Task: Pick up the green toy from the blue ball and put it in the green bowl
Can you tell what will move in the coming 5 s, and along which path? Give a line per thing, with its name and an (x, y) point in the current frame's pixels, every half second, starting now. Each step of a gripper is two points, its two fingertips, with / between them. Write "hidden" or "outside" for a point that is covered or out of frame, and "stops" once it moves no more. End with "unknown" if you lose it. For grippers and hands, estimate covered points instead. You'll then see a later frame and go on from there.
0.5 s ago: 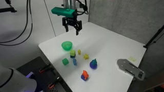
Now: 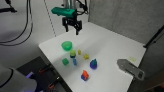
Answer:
gripper: (77, 35)/(68, 32) (77, 35)/(68, 32) (77, 35)/(68, 32) (77, 35)/(68, 32) (78, 35)/(69, 32) (82, 38)/(73, 35) (88, 48)/(81, 44) (97, 54)/(89, 50) (98, 58)/(91, 54) (97, 61)/(90, 57) (97, 62)/(93, 59)

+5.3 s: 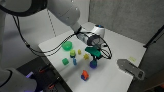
teal green toy: (95, 62) (94, 54) (84, 47) (74, 40) (69, 42) (65, 44) (67, 45) (68, 46) stops
gripper: (96, 61)/(94, 60) (95, 53)/(95, 53) (88, 40)/(87, 40) (75, 38)/(74, 37) (66, 40)/(65, 39) (65, 42)/(64, 42) (67, 44)/(65, 44) (69, 43)/(64, 43) (75, 42)/(69, 41) (81, 40)/(74, 38) (79, 35)/(73, 32)

